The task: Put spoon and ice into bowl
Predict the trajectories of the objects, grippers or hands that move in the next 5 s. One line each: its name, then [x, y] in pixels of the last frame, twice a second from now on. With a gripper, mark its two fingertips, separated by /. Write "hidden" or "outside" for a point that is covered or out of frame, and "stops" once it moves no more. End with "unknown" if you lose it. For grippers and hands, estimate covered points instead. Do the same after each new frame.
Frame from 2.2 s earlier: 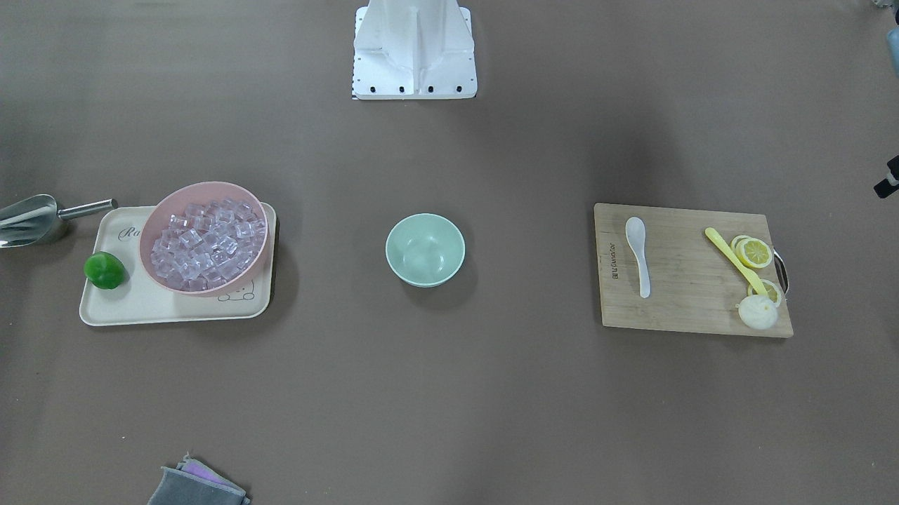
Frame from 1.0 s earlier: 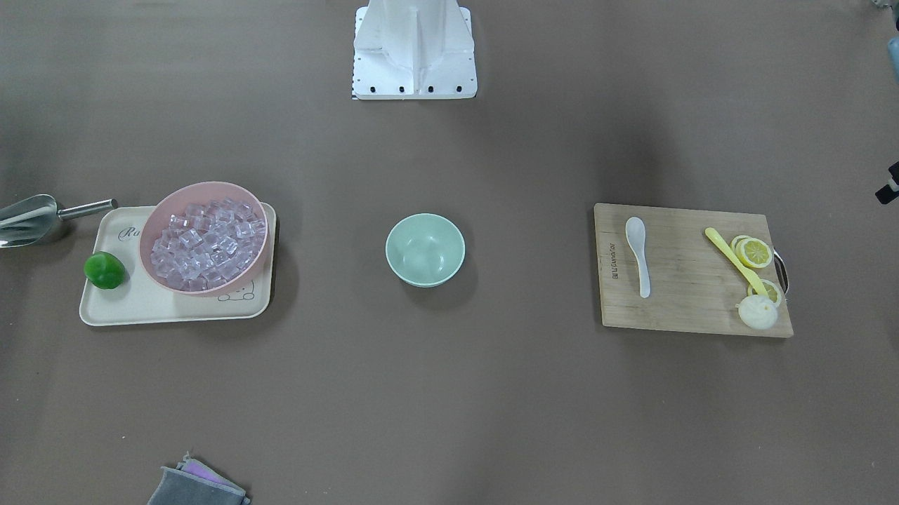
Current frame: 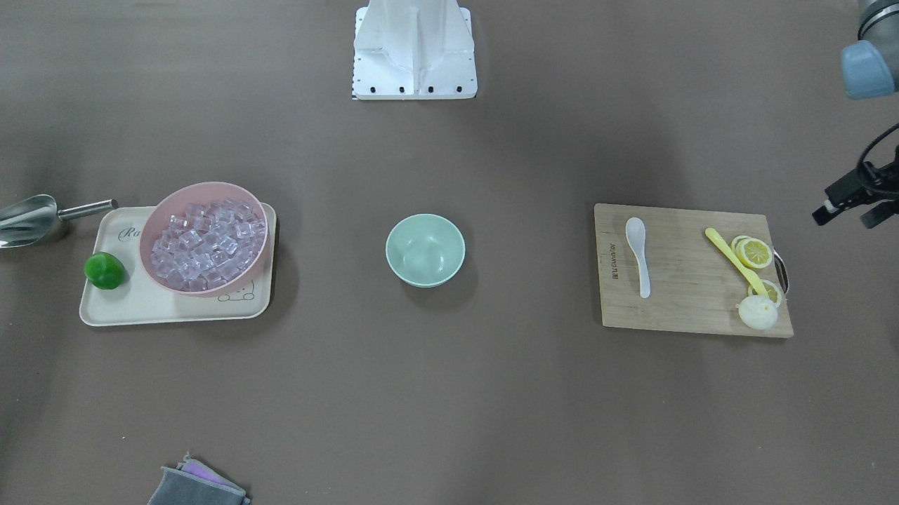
white ceramic spoon: [638, 254] [638, 254] [638, 254] [638, 254] [629, 253] [570, 246] [497, 246] [446, 254] [425, 261] [425, 265] [426, 269]
robot's left gripper: [862, 225]/[816, 222] [732, 250]/[686, 250] [670, 262]/[635, 261] [654, 268]/[627, 267] [636, 267]/[627, 267] [586, 260]/[578, 259] [484, 256]/[475, 254] [431, 261]/[423, 260] [429, 270]/[420, 269] [442, 271]/[410, 266] [454, 270]/[403, 263]
robot's right gripper: outside [77, 226]/[17, 241] [164, 232]/[106, 245] [176, 233]/[117, 247] [176, 234]/[117, 247] [182, 234]/[124, 248] [191, 237]/[133, 250] [196, 237]/[138, 250] [206, 234]/[152, 246] [205, 232]/[164, 245] [205, 231]/[173, 242]

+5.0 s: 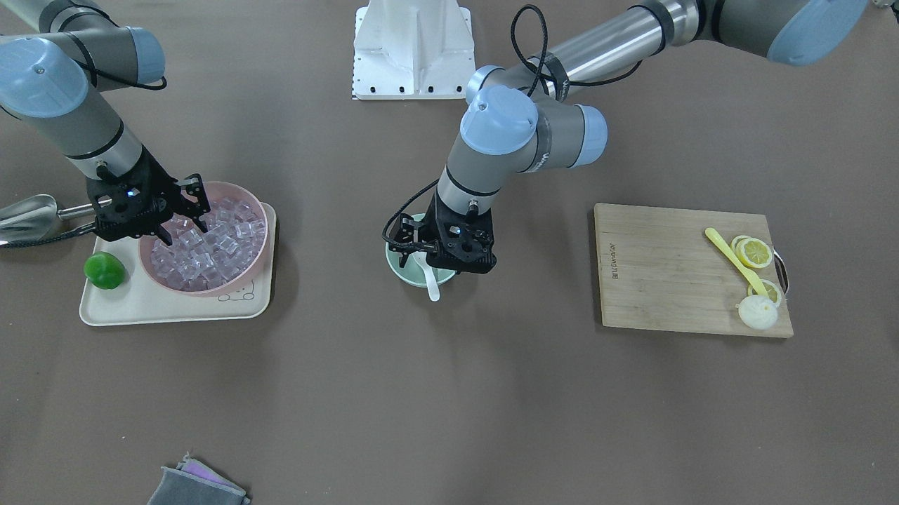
clear ice cube: [191, 238] [191, 238] [191, 238] [217, 237] [250, 236] [315, 238] [402, 243] [431, 244] stops
robot's left gripper: [454, 270]/[403, 263] [454, 271]/[404, 264] [453, 272]/[402, 264] [453, 272]/[402, 264] [471, 272]/[419, 262] [597, 281]/[545, 268] [652, 286]/[598, 275] [652, 281]/[599, 273] [755, 264]/[698, 255] [892, 219]/[830, 205] outside/[851, 176]
robot's right gripper: [205, 231]/[172, 242] [208, 230]/[177, 242] [204, 233]/[179, 242] [199, 234]/[185, 239] [228, 229]/[214, 235] [360, 243]/[346, 246] [425, 249]/[409, 253] [364, 214]/[314, 227] [132, 259]/[68, 275] outside outside

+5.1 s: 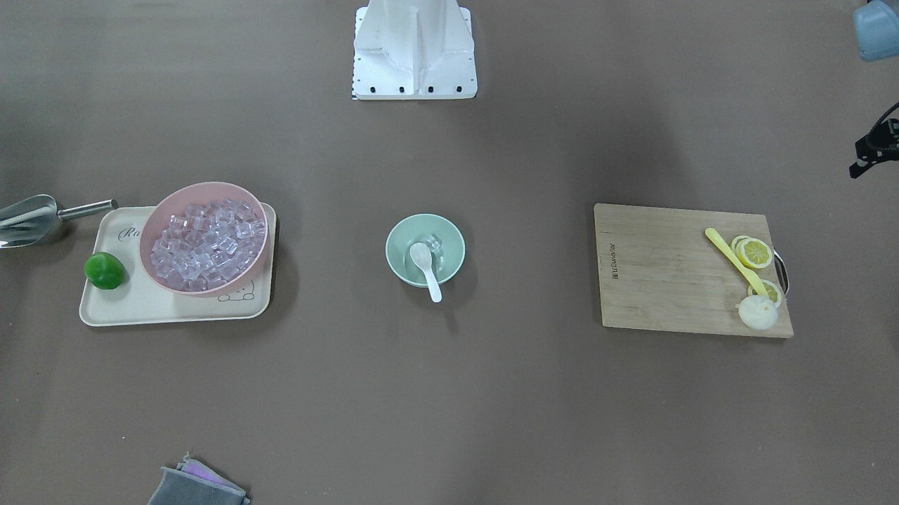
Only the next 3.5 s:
robot's left gripper: outside/[854, 174] outside/[884, 172] outside outside outside outside outside outside

